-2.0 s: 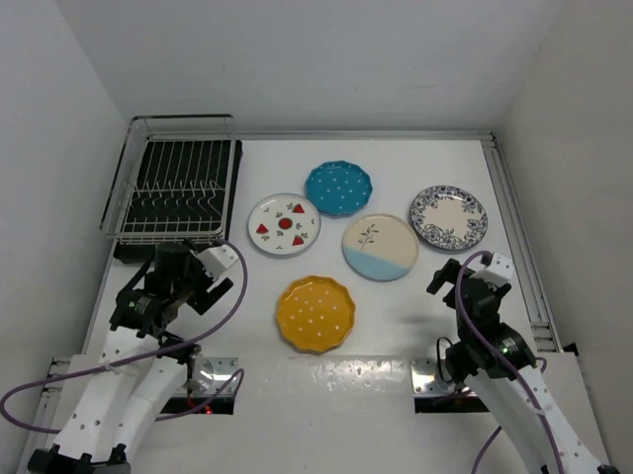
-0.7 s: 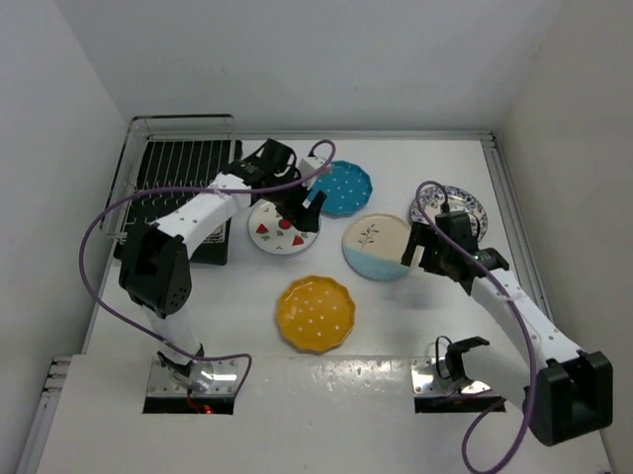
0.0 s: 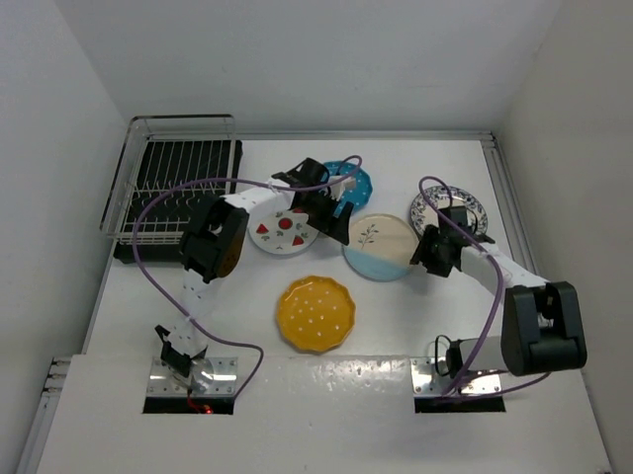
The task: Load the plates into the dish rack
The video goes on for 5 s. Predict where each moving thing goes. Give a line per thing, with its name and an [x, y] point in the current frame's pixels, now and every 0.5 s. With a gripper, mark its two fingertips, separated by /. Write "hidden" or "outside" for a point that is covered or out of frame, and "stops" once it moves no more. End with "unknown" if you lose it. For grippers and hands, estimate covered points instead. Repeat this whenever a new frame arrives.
dark floral-rimmed plate: [449, 217] [448, 216] [444, 209] [433, 209] [406, 231] [388, 247] [383, 247] [374, 240] [356, 198] [238, 130] [116, 151]
robot's left gripper: [332, 233]/[348, 242] [323, 214]/[340, 223] [318, 200]/[335, 210] [321, 203]/[338, 213] [347, 222]/[362, 231] [357, 229]/[363, 233] [354, 235]/[362, 238] [360, 237]/[361, 237] [339, 192]/[342, 193] [224, 102]/[229, 104] [87, 160]/[94, 161]
robot's right gripper: [413, 262]/[428, 269] [459, 242]/[471, 267] [462, 236]/[462, 236] [446, 231]/[446, 231] [417, 259]/[417, 259] [406, 274]/[406, 274] [401, 274]/[401, 274] [390, 270]/[390, 270] [392, 231]/[404, 243] [399, 235]/[416, 247] [368, 223]/[387, 229]

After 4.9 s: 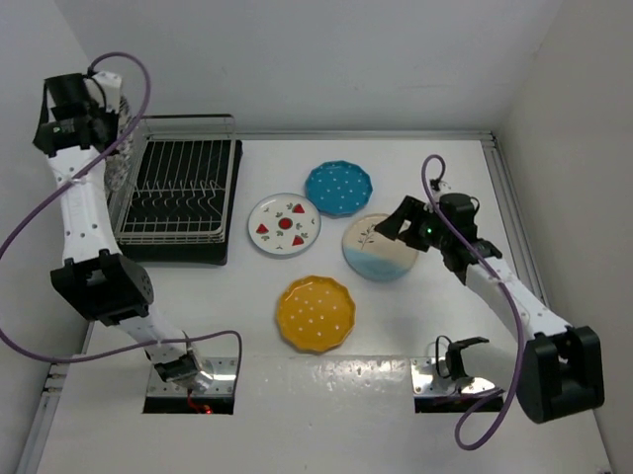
dark floral-rimmed plate: [116, 144] [117, 172] [115, 168] [111, 171] [120, 187] stops
robot's left gripper: [100, 143]/[107, 144] [97, 174]/[103, 174] [96, 169]/[102, 170] [90, 171]/[97, 172] [90, 188]/[107, 189] [70, 147]/[102, 149] [257, 175]/[274, 190] [265, 194]/[282, 205] [295, 257]/[300, 274] [295, 272]/[301, 288] [304, 287]/[304, 287]
robot's right gripper: [377, 227]/[396, 234] [359, 226]/[379, 231] [360, 225]/[380, 229] [361, 226]/[382, 230] [363, 225]/[385, 229] [374, 234]/[399, 242] [388, 247]/[415, 258] [397, 267]/[423, 278] [398, 267]/[421, 278] [400, 273]/[423, 283] [393, 283]/[416, 292]

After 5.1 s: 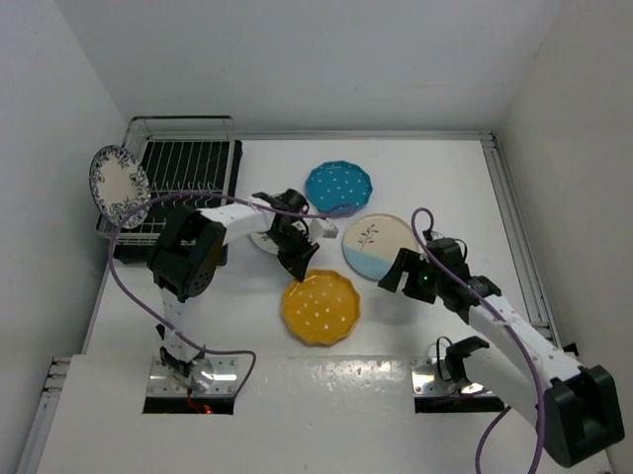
yellow polka-dot plate: [320, 306] [315, 284] [306, 283] [307, 283] [308, 263] [229, 152] [149, 158] [129, 165] [134, 182] [135, 189] [133, 189]
robot's left gripper: [303, 278]/[303, 278] [297, 250]/[297, 250] [290, 252]/[290, 252] [292, 257]/[295, 266] [291, 245]/[293, 249] [207, 136]/[213, 139] [114, 154]/[122, 156] [100, 161]/[108, 163] [112, 181]/[120, 182] [95, 169]/[119, 171] [199, 113]/[222, 124]
robot's right gripper: [380, 283]/[402, 291] [340, 278]/[359, 279] [320, 276]/[322, 275] [323, 275]/[324, 273] [322, 262]/[333, 254] [354, 226]/[382, 223] [356, 244]/[386, 240] [351, 245]/[380, 239] [352, 245]/[382, 239] [352, 246]/[382, 240] [368, 225]/[399, 228]

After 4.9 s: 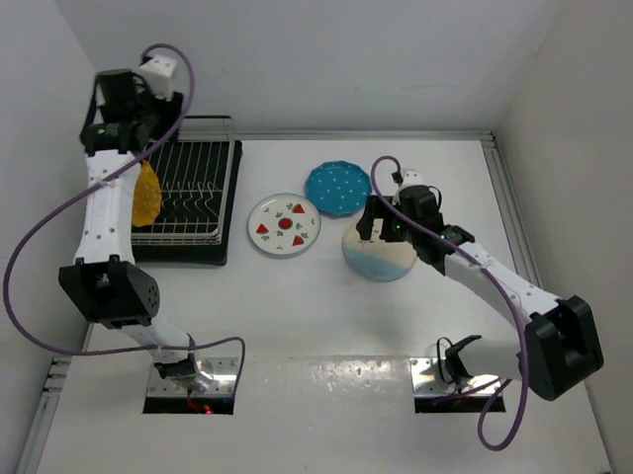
blue polka-dot plate: [338, 188] [338, 188] [338, 188] [335, 187] [335, 182] [328, 179] [319, 179] [310, 178] [252, 143] [158, 121] [139, 163]
robot's left gripper: [154, 116]/[179, 124] [288, 151]/[304, 159] [276, 162]/[293, 168] [265, 158]/[282, 165] [266, 159]/[283, 166] [277, 168]/[293, 174] [288, 171]/[302, 173] [288, 169]/[290, 169] [227, 123]/[230, 123] [124, 105]/[130, 106] [114, 150]/[120, 151]
robot's right gripper: [359, 226]/[391, 226] [381, 225]/[408, 229] [368, 172]/[392, 182] [361, 189]/[368, 192] [361, 190]/[361, 190] [358, 194]/[358, 194] [348, 194]/[348, 194] [341, 193]/[341, 194] [345, 162]/[359, 176] [333, 174]/[353, 182] [318, 178]/[341, 183]

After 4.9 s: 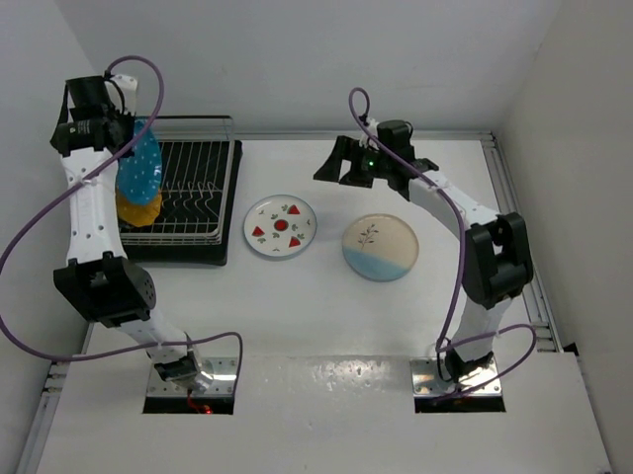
blue polka-dot plate: [139, 163] [139, 168] [144, 181] [148, 193] stops
cream and light blue plate: [380, 247] [380, 247] [380, 247] [380, 247] [380, 247] [380, 247] [380, 247] [377, 246] [372, 245] [367, 244] [363, 246]
robot's left gripper: [114, 146]/[120, 147] [113, 148]/[119, 150] [119, 162]/[125, 163] [121, 175]/[135, 177] [123, 110]/[152, 115] [306, 190]/[317, 203] [338, 222]/[351, 231] [332, 224]/[345, 232] [333, 227]/[346, 234] [338, 229]/[343, 231] [334, 230]/[334, 230]
robot's right gripper: [318, 175]/[341, 180] [326, 189]/[350, 193] [327, 192]/[351, 195] [331, 198]/[356, 201] [369, 202]/[398, 210] [418, 238]/[446, 251] [413, 247]/[441, 260] [398, 241]/[414, 251] [404, 248]/[410, 252] [403, 252]/[403, 252] [397, 254]/[397, 254]

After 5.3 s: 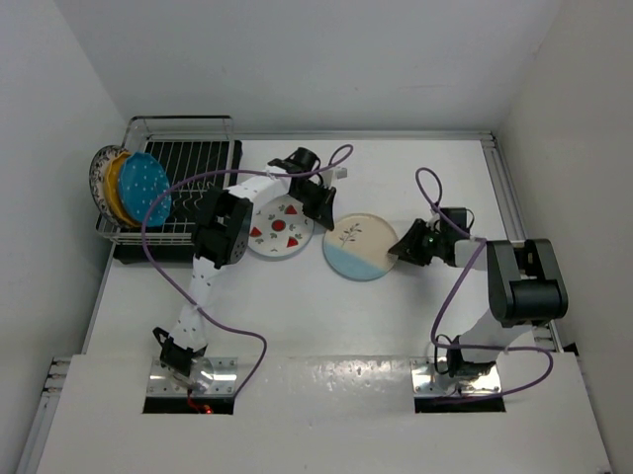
cream and light blue plate: [361, 247] [356, 247] [356, 262] [350, 266] [346, 264] [349, 256] [347, 233] [259, 123] [160, 113] [155, 147] [150, 177]
robot's left gripper: [333, 229]/[333, 229] [328, 229]/[328, 229] [338, 228]/[338, 228] [338, 232]/[338, 232] [336, 231]/[340, 234] [336, 239]/[338, 242] [332, 219]/[334, 220] [217, 93]/[222, 95] [144, 108]/[150, 110] [133, 153]/[139, 153] [133, 171]/[139, 171]
robot's right gripper: [390, 252]/[397, 257] [379, 246]/[392, 254] [376, 241]/[390, 250] [368, 249]/[375, 253] [368, 257]/[369, 257] [370, 242]/[371, 242] [376, 218]/[390, 221] [400, 204]/[423, 210] [378, 200]/[402, 203] [369, 201]/[395, 201] [374, 210]/[401, 209]

